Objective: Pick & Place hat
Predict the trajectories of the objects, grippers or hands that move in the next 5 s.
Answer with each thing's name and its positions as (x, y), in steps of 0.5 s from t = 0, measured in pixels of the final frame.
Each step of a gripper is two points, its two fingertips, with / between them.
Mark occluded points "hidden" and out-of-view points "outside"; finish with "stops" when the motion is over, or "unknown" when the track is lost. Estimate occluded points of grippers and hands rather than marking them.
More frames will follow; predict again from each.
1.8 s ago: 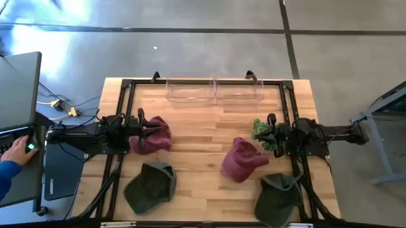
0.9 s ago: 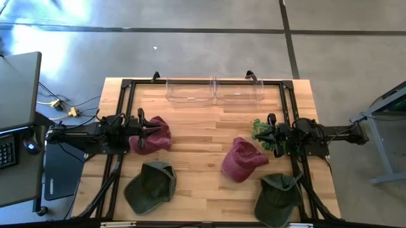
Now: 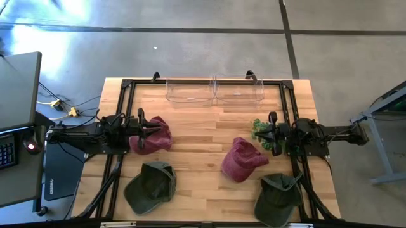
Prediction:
dark green cap: (278, 199) (278, 199) (278, 199) (278, 199) (278, 199) (278, 199) (278, 199) (276, 202) (248, 181) (218, 144) (211, 129)
robot's right gripper: (255, 134)/(255, 134) (256, 131)/(256, 131) (278, 111)/(278, 111) (240, 143)/(240, 143) (241, 192)/(244, 191) (254, 209)/(264, 208) (252, 202)/(261, 201) (262, 202)/(266, 202) (253, 199)/(253, 199) (219, 148)/(219, 147) (222, 139)/(222, 139)

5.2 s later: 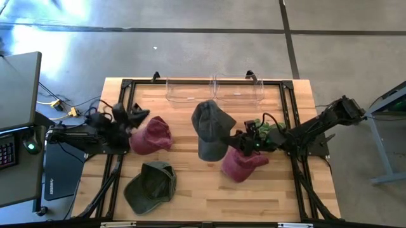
dark green cap: (212, 129) (212, 129) (212, 131) (212, 138) (211, 145) (210, 150) (204, 141) (201, 133) (205, 153) (203, 159) (203, 158)
robot's left gripper: (150, 110)/(149, 112) (172, 105)/(172, 106) (202, 106)/(202, 119) (205, 102)/(206, 115) (206, 121)/(205, 126) (190, 147)/(190, 147) (191, 136)/(191, 136) (197, 123)/(197, 123) (201, 163)/(200, 165) (190, 164)/(188, 170) (178, 160)/(179, 162)
robot's right gripper: (221, 140)/(220, 139) (220, 140)/(220, 139) (220, 140)/(220, 140) (220, 144)/(220, 144) (221, 146)/(221, 146) (221, 154)/(221, 154) (222, 153)/(221, 151) (235, 146)/(235, 145) (235, 148)/(235, 147) (232, 152)/(232, 151) (211, 170)/(211, 170)

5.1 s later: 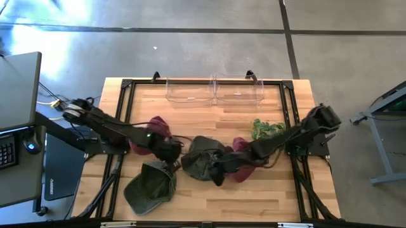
dark green cap: (203, 158) (203, 158) (203, 158) (204, 157) (203, 157) (202, 157) (199, 158) (195, 159) stops
robot's left gripper: (174, 161)/(176, 163) (179, 160)/(182, 166) (185, 160)/(187, 162) (191, 160)/(191, 161) (190, 159)/(190, 159) (190, 161)/(190, 161) (189, 156)/(189, 157) (179, 162)/(178, 165) (169, 160)/(169, 161) (165, 160)/(165, 161) (164, 159)/(164, 160)
robot's right gripper: (208, 169)/(208, 169) (207, 172)/(207, 172) (203, 167)/(203, 167) (198, 168)/(198, 168) (200, 172)/(200, 172) (208, 175)/(208, 175) (209, 175)/(209, 175) (204, 170)/(204, 170) (199, 187)/(198, 179) (196, 184)/(195, 176) (193, 181)/(193, 179)

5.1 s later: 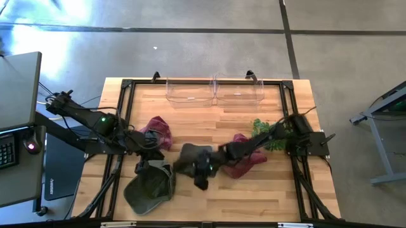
dark green cap: (192, 160) (192, 125) (197, 92) (203, 78) (206, 77) (208, 78) (207, 82) (205, 85) stops
robot's left gripper: (164, 157)/(164, 158) (160, 138)/(160, 139) (161, 119)/(161, 121) (158, 101)/(158, 102) (162, 100)/(162, 101) (164, 105)/(164, 106) (166, 101)/(166, 102) (174, 101)/(174, 102) (176, 102)/(177, 103) (179, 98)/(180, 99) (204, 88)/(205, 89)
robot's right gripper: (190, 176)/(190, 174) (187, 123)/(188, 123) (194, 76)/(195, 75) (199, 68)/(200, 68) (201, 68)/(201, 68) (205, 75)/(206, 75) (205, 72)/(206, 72) (207, 75)/(209, 75) (217, 74)/(223, 72) (220, 78)/(226, 75) (226, 94)/(231, 88)

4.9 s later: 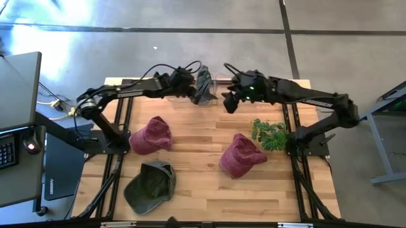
maroon cap: (241, 156) (241, 156) (241, 156) (241, 156) (241, 156) (242, 155) (249, 147) (255, 142) (256, 141) (258, 139) (259, 137)
green leafy plant: (270, 136) (270, 136) (270, 136) (270, 136) (270, 136) (270, 136) (274, 131) (276, 128) (276, 127) (276, 126) (276, 124)
robot's left gripper: (198, 90)/(199, 90) (210, 87)/(210, 88) (203, 96)/(204, 97) (184, 128)/(184, 129) (170, 142)/(170, 143) (167, 147)/(167, 148) (167, 146)/(167, 147) (169, 147)/(169, 148) (174, 146)/(174, 147) stops
robot's right gripper: (222, 94)/(227, 89) (240, 95)/(245, 89) (234, 111)/(237, 104) (223, 142)/(227, 135) (220, 184)/(220, 174) (222, 179)/(221, 167) (235, 160)/(235, 151) (238, 151)/(238, 151) (227, 160)/(228, 155) (232, 157)/(232, 147) (244, 148)/(245, 140)

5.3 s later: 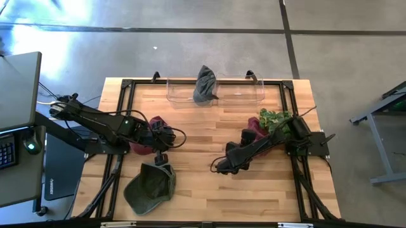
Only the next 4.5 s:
maroon cap: (260, 136) (229, 140) (204, 139) (205, 114) (205, 110) (208, 110) (208, 104) (207, 103) (207, 107) (207, 111)
robot's left gripper: (173, 145)/(173, 146) (169, 142)/(169, 143) (159, 122)/(159, 124) (151, 108)/(151, 109) (162, 99)/(162, 99) (193, 106)/(193, 106) (168, 101)/(168, 101) (188, 99)/(188, 99) (215, 96)/(215, 96) (206, 91)/(206, 91)
robot's right gripper: (248, 145)/(248, 143) (228, 145)/(229, 145) (219, 131)/(219, 131) (237, 102)/(237, 102) (238, 104)/(238, 103) (238, 104)/(238, 103) (238, 99)/(238, 99) (238, 97)/(239, 97) (234, 101)/(234, 100) (234, 107)/(234, 107)

